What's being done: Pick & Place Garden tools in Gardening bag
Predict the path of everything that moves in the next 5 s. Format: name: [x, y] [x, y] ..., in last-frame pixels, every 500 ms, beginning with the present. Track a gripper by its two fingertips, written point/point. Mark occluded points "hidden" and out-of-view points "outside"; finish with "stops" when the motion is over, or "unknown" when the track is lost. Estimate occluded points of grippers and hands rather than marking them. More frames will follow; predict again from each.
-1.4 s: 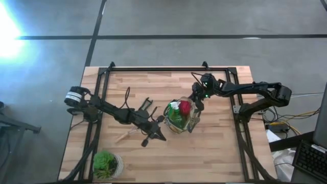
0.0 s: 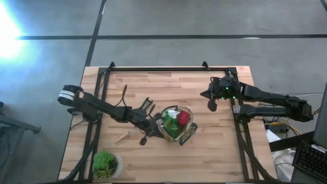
green gardening bag: [178, 125] [178, 125] [178, 125] [178, 125] [178, 125] [179, 119] [179, 113] [178, 108] stops
green spray bottle: [172, 124] [172, 124] [172, 124] [173, 123] [173, 122] [173, 116] [174, 108] [175, 104] stops
red gardening gloves: [183, 118] [183, 118] [183, 118] [184, 118] [184, 117] [186, 113] [186, 109] stops
robot's left gripper: [164, 138]/[164, 139] [152, 153]/[152, 153] [152, 168]/[152, 168] [157, 168]/[157, 168] [164, 165]/[164, 165] [171, 159]/[171, 159] [174, 147]/[174, 147] [173, 137]/[173, 137] [165, 143]/[165, 143] [156, 129]/[156, 129] [153, 114]/[153, 115]

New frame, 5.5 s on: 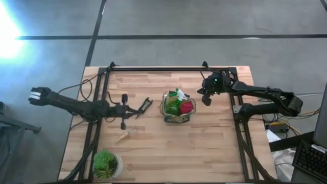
green gardening bag: [178, 108] [178, 108] [178, 108] [178, 108] [177, 109] [175, 111] [174, 111] [174, 111] [174, 111] [171, 113] [169, 114]
green spray bottle: [175, 103] [175, 103] [175, 103] [175, 103] [174, 104] [172, 106] [171, 107] [171, 107] [171, 107] [169, 108] [168, 110]
red gardening gloves: [186, 107] [186, 107] [186, 107] [186, 107] [186, 109] [183, 113] [182, 115] [182, 115] [182, 115] [179, 118] [177, 121]
robot's right gripper: [197, 92]/[197, 92] [194, 93]/[194, 93] [191, 96]/[191, 96] [190, 97]/[190, 97] [189, 104]/[189, 104] [188, 107]/[188, 107] [187, 110]/[187, 110] [191, 110]/[191, 110] [188, 112]/[188, 112] [186, 114]/[186, 114] [183, 123]/[183, 123]

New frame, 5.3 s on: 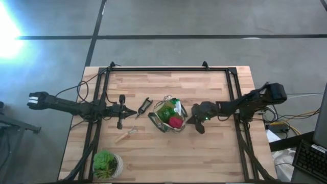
wooden-handled hand rake: [127, 135] [127, 135] [127, 135] [127, 135] [127, 135] [127, 135] [127, 135] [127, 135] [127, 135] [128, 133] [133, 128]
robot's left gripper: [137, 113]/[137, 113] [137, 113]/[137, 113] [137, 113]/[137, 113] [136, 118]/[136, 119] [131, 127]/[132, 131] [130, 132]/[132, 136] [125, 133]/[128, 137] [126, 131]/[128, 135] [126, 130]/[128, 134] [128, 129]/[129, 131] [138, 124]/[139, 126]
robot's right gripper: [185, 123]/[185, 123] [195, 116]/[195, 116] [205, 106]/[205, 106] [205, 106]/[205, 106] [204, 106]/[204, 106] stops

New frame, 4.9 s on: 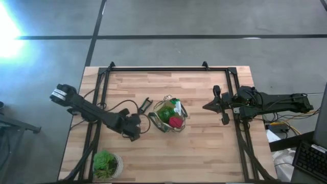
wooden-handled hand rake: [131, 129] [140, 124] [149, 126] [158, 135] [164, 136] [168, 133] [170, 129] [169, 127] [168, 124] stops
robot's left gripper: [135, 123]/[136, 125] [144, 122]/[144, 125] [151, 123]/[152, 126] [163, 132]/[163, 135] [169, 135]/[170, 138] [172, 132]/[173, 135] [172, 127]/[173, 129] [171, 122]/[172, 124] [172, 121]/[172, 123] [168, 118]/[169, 120] [167, 120]/[169, 122]

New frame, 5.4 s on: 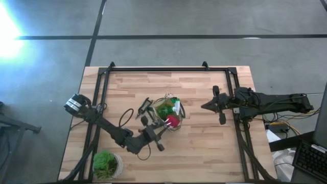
robot's right gripper: [201, 107]/[201, 107] [197, 102]/[197, 101] stops

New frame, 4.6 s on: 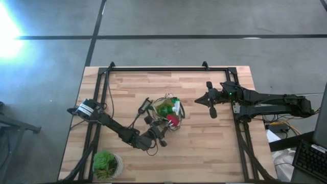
robot's left gripper: [167, 121]/[170, 126] [166, 123]/[169, 130] [163, 123]/[165, 130] [154, 122]/[155, 130] [142, 107]/[145, 114] [133, 94]/[137, 98] [128, 86]/[132, 89] [130, 87]/[134, 90] [139, 92]/[142, 96] [142, 95]/[145, 99] [142, 98]/[145, 101]

